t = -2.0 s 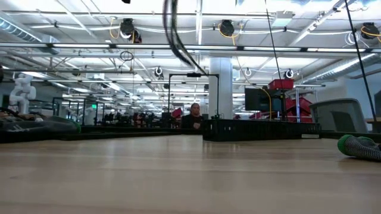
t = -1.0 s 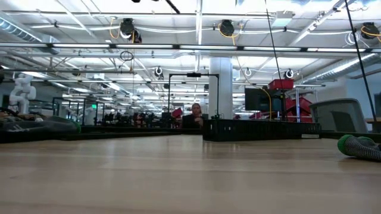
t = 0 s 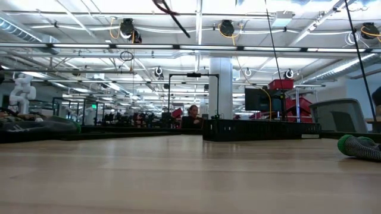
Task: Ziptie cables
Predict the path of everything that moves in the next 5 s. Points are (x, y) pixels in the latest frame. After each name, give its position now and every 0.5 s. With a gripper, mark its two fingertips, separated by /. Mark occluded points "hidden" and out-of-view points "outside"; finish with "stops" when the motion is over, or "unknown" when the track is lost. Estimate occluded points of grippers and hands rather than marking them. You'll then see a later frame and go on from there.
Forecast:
zip-tied multicolored cable bundle: (168, 10) (168, 11) (185, 13) (192, 19) (214, 32) (146, 17) (156, 21) (161, 30) (161, 30) (160, 26) (155, 26)

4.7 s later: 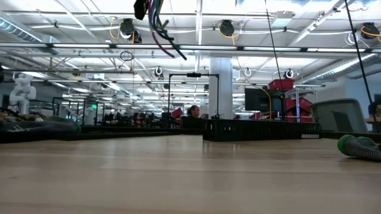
zip-tied multicolored cable bundle: (158, 25) (153, 26) (149, 28) (145, 31) (146, 34) (149, 33) (151, 34) (151, 34) (151, 34) (147, 31) (137, 22)
robot's left gripper: outside outside (173, 8)/(173, 6) (175, 6)/(175, 5) (168, 14)/(169, 13) (159, 23)/(160, 22) (160, 22)/(160, 21) (160, 23)/(160, 22) (160, 23)/(160, 22) (160, 24)/(160, 23) outside
robot's right gripper: outside outside outside outside outside (253, 22)/(251, 30) (226, 34)/(227, 49) (270, 83)/(263, 82) (294, 121)/(285, 115) (288, 132)/(282, 127) (272, 135)/(272, 135)

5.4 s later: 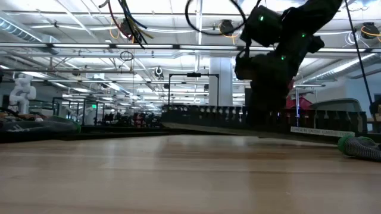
zip-tied multicolored cable bundle: (127, 19) (125, 20) (125, 20) (125, 20) (127, 23) (131, 29) (136, 32) (145, 30) (146, 31) (148, 33) (150, 34)
black slotted cable tray: (264, 122) (234, 127) (213, 126) (204, 130) (199, 132) stops
robot's left gripper: outside outside outside outside outside (130, 5)/(130, 4) (146, 27)/(146, 26) (150, 19)/(150, 18) (151, 21)/(151, 20) (152, 24)/(152, 23) (153, 24)/(153, 23)
robot's right gripper: (247, 124)/(247, 124) (247, 134)/(247, 134) (233, 131)/(233, 131) (227, 125)/(227, 126) (219, 113)/(217, 119) (236, 56)/(235, 66) (214, 49)/(217, 58) (211, 50)/(213, 59) (207, 48)/(209, 52) (211, 52)/(211, 54) (217, 58)/(217, 58)

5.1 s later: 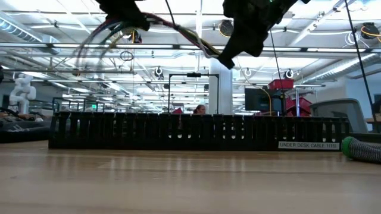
zip-tied multicolored cable bundle: (150, 34) (152, 40) (193, 61) (207, 104) (208, 136) (208, 136) (209, 135) (212, 132) (214, 129) (210, 111) (197, 68)
robot's left gripper: (149, 29)/(150, 27) (137, 36)/(137, 32) (125, 64)/(126, 63) (163, 8)/(165, 6) (161, 18)/(163, 16) (154, 35)/(155, 33) (154, 35)/(155, 34) (153, 37)/(154, 35) (154, 33)/(156, 31) (164, 3)/(165, 0) (165, 11)/outside
robot's right gripper: (222, 60)/(222, 60) (230, 39)/(230, 39) (237, 22)/(237, 22) outside (265, 64)/(266, 64) (262, 110)/(280, 115) (264, 134)/(290, 137) (283, 151)/(297, 150) (289, 142)/(289, 142) (252, 73)/(252, 73) outside

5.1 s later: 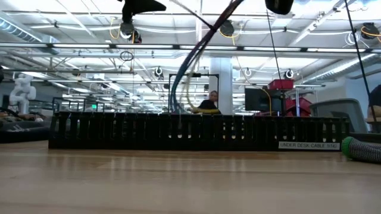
zip-tied multicolored cable bundle: (194, 59) (189, 43) (195, 41) (201, 48) (198, 49) (187, 42) (185, 40) (181, 38) (171, 35) (160, 29) (151, 23)
robot's left gripper: (167, 9)/outside (174, 16)/(177, 1) (168, 30)/(174, 20) (176, 47)/(182, 38) (175, 36)/(180, 25) (194, 29)/(198, 17) (195, 26)/(198, 14) (196, 21)/(197, 19) (191, 24)/(191, 22) (161, 33)/(161, 31) (136, 24)/(136, 22)
robot's right gripper: outside outside outside outside outside outside outside outside outside outside (269, 18)/(269, 18)

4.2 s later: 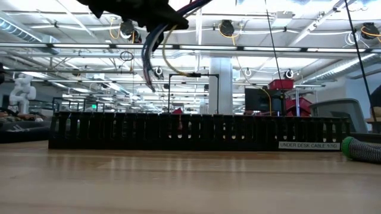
zip-tied multicolored cable bundle: (165, 33) (156, 27) (147, 20) (140, 15) (141, 14) (142, 13) (142, 13) (142, 13) (143, 13) (149, 21) (161, 53)
robot's left gripper: (187, 25)/(187, 23) (140, 31)/(140, 29) (140, 18)/(140, 16) outside outside outside outside outside outside (151, 2)/outside (134, 53)/(134, 50)
robot's right gripper: outside outside (247, 32)/(247, 34) (198, 62)/(206, 76) (175, 48)/(185, 63) (180, 66)/(184, 71) (177, 58)/(182, 64) (177, 55)/(181, 61) (183, 64)/(183, 64) (224, 61)/(224, 61) (278, 72)/(278, 72)

